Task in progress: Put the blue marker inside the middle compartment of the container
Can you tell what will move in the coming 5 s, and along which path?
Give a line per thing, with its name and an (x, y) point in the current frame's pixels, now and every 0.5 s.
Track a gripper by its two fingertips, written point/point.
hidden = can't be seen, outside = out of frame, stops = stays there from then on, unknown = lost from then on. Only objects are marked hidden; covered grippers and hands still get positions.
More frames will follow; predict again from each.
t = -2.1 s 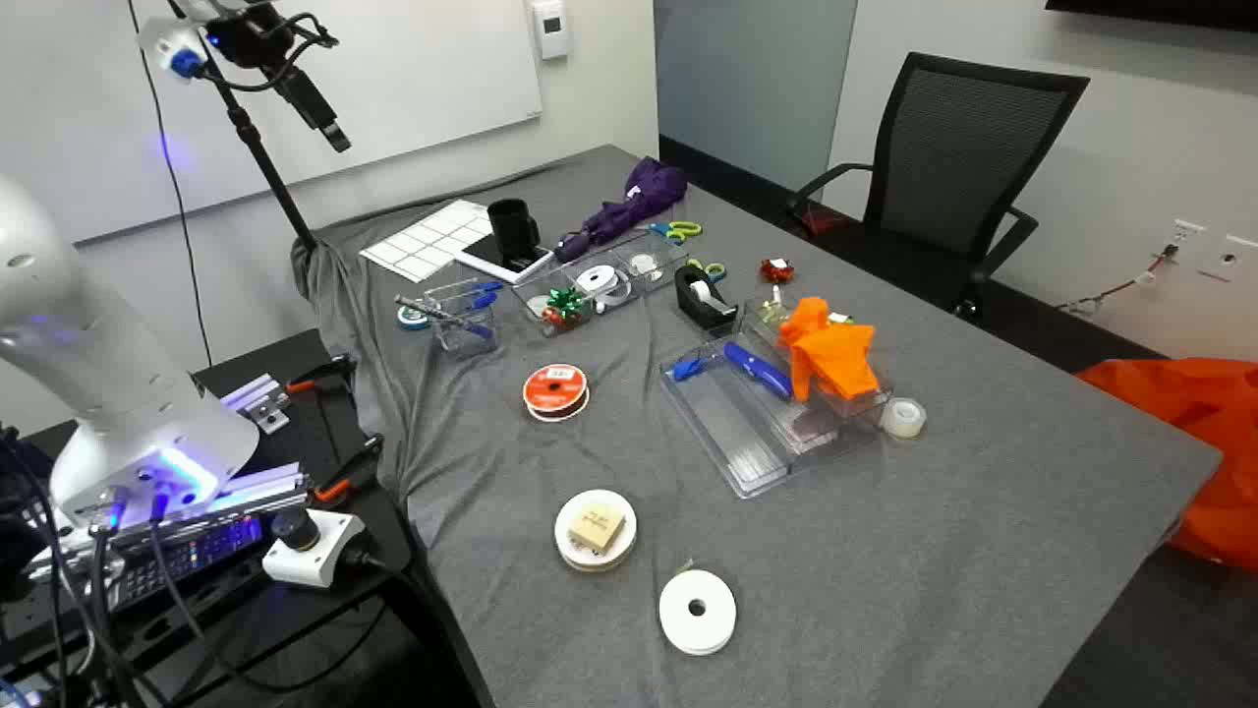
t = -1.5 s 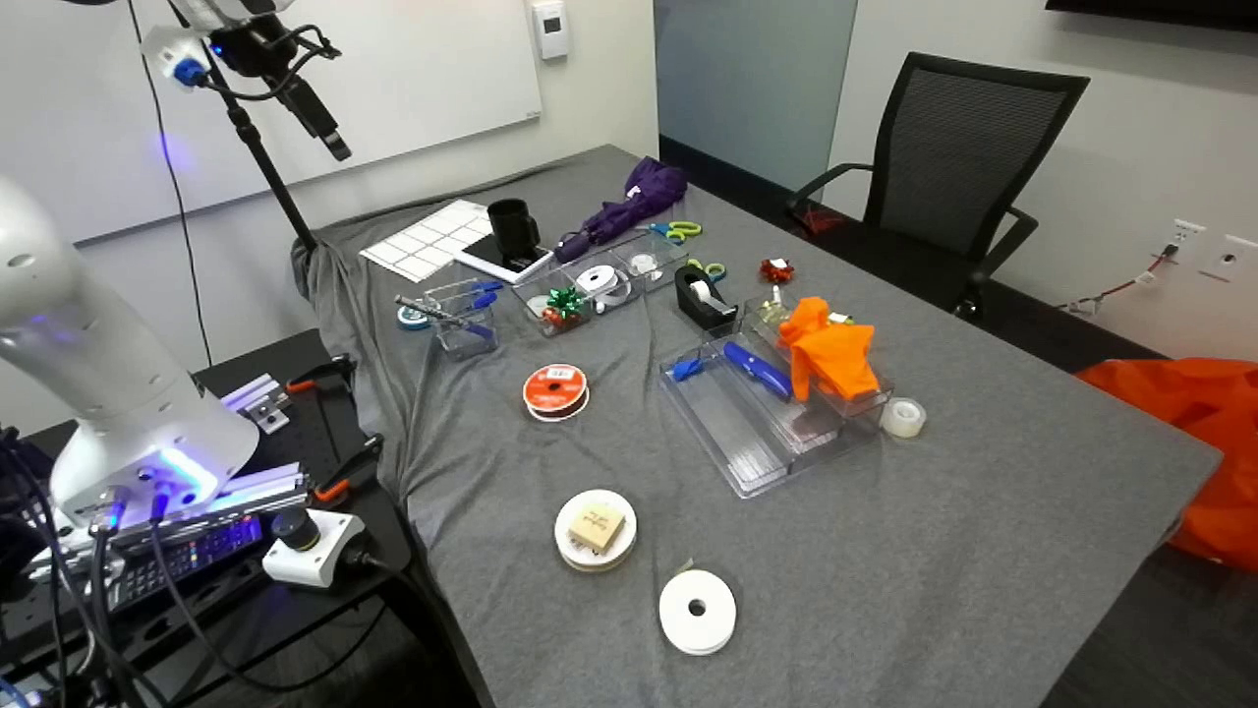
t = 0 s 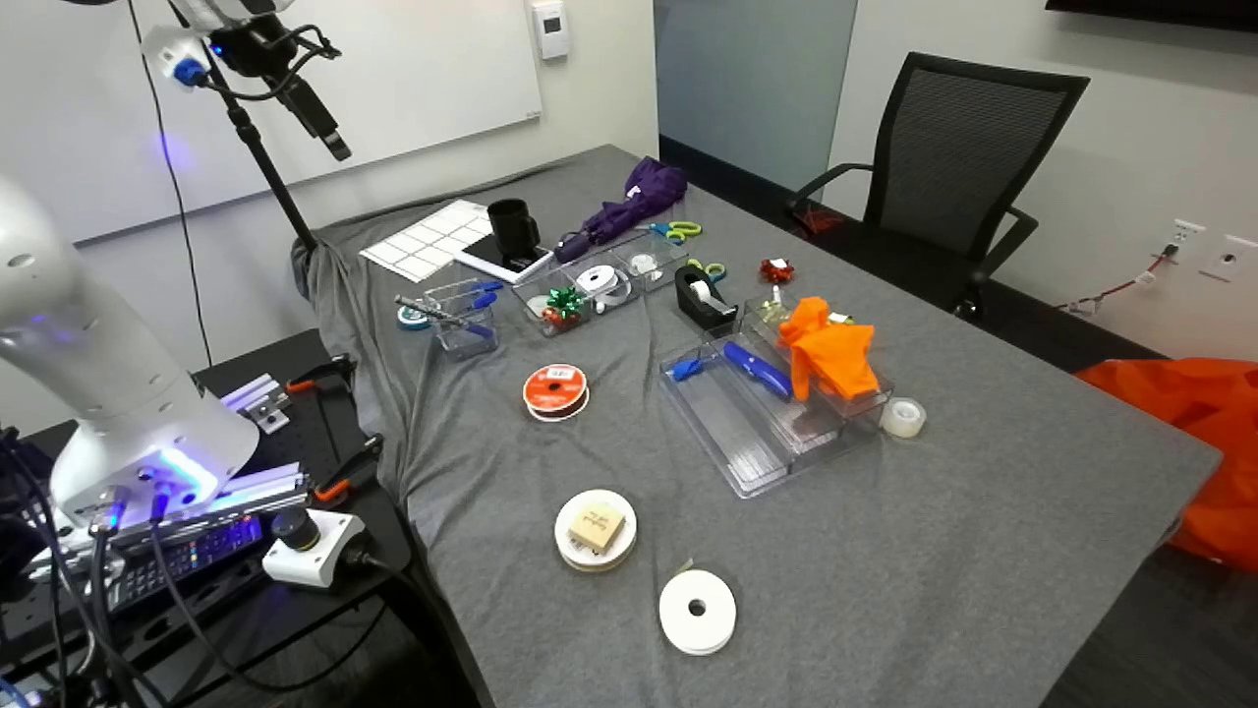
gripper: (346, 152)/(320, 132) (346, 152)/(320, 132) (342, 184)/(330, 158) (347, 236)/(352, 207) (366, 265)/(375, 236) (398, 279)/(405, 250) (424, 297)/(423, 269) (407, 307)/(403, 280) (408, 306)/(404, 289) (408, 301)/(407, 296) (396, 298)/(396, 293)

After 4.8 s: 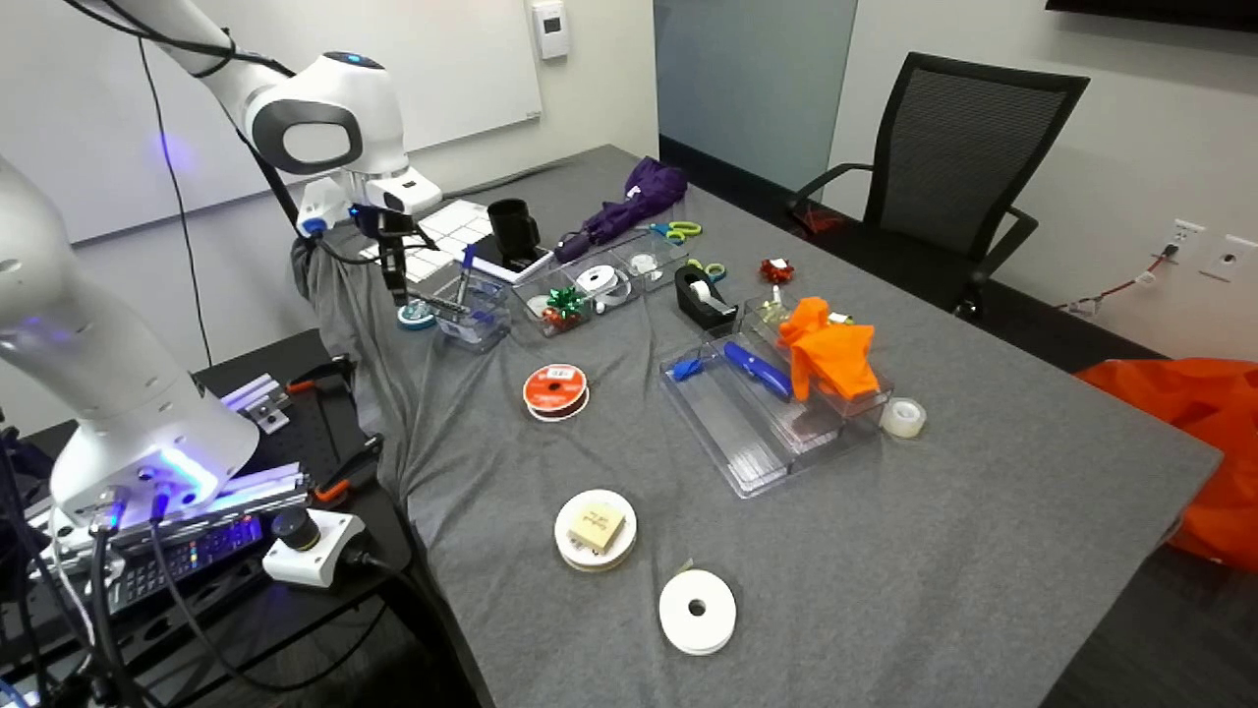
blue-capped marker: (448, 307) (426, 285) (440, 237) (456, 187) (472, 138) (512, 117) (548, 123) (564, 127) (571, 157) (583, 208) (591, 238)
gripper: (404, 302)/(404, 297) (381, 280)/(381, 275) (365, 230)/(366, 224) (384, 179)/(386, 172) (425, 122)/(429, 113) (473, 95)/(479, 86) (510, 100)/(516, 93) (531, 103)/(537, 96) (534, 123)/(540, 116) (553, 184)/(559, 178) (563, 215)/(570, 211)

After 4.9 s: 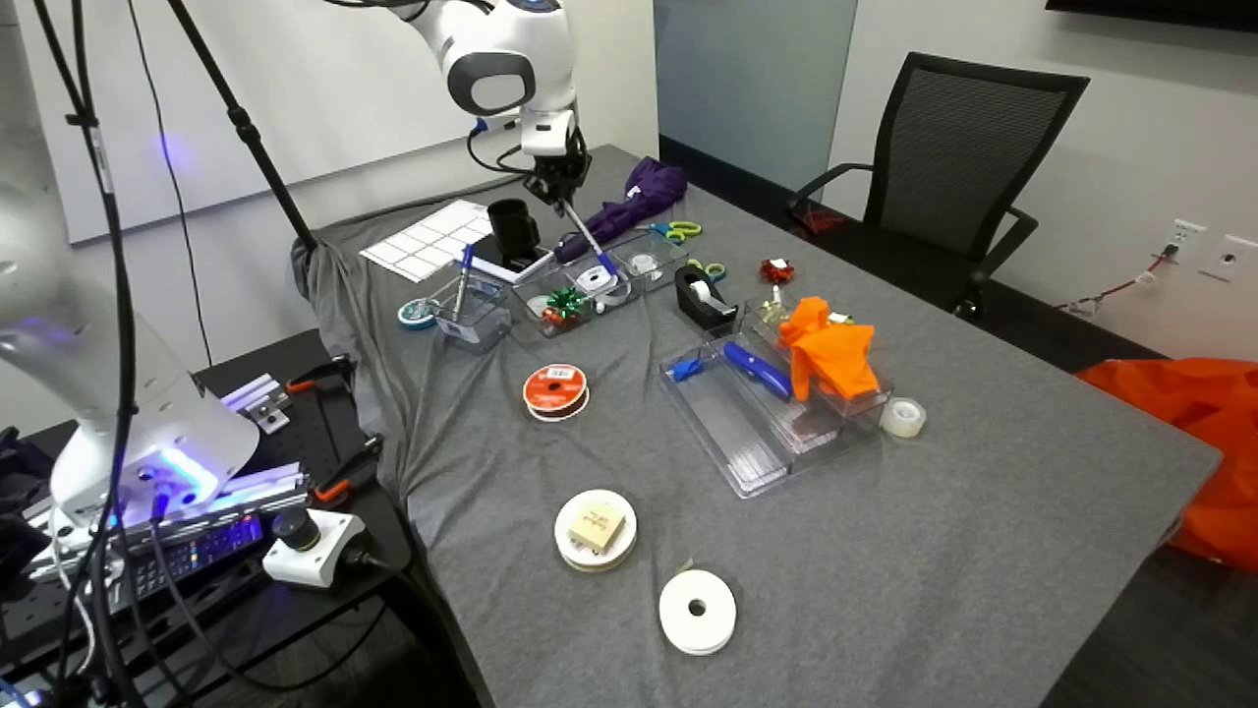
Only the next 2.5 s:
blue-capped marker: (590, 238) (596, 237) (603, 256) (611, 276) (610, 287) (609, 293)
green gift bow: (566, 303) (566, 303) (567, 304) (574, 311) (582, 319) (586, 323)
gripper: (562, 214)/(569, 209) (570, 215)/(576, 211) (576, 240)/(581, 235) (578, 265)/(582, 260) (583, 282)/(589, 269) (572, 261)/(582, 238)

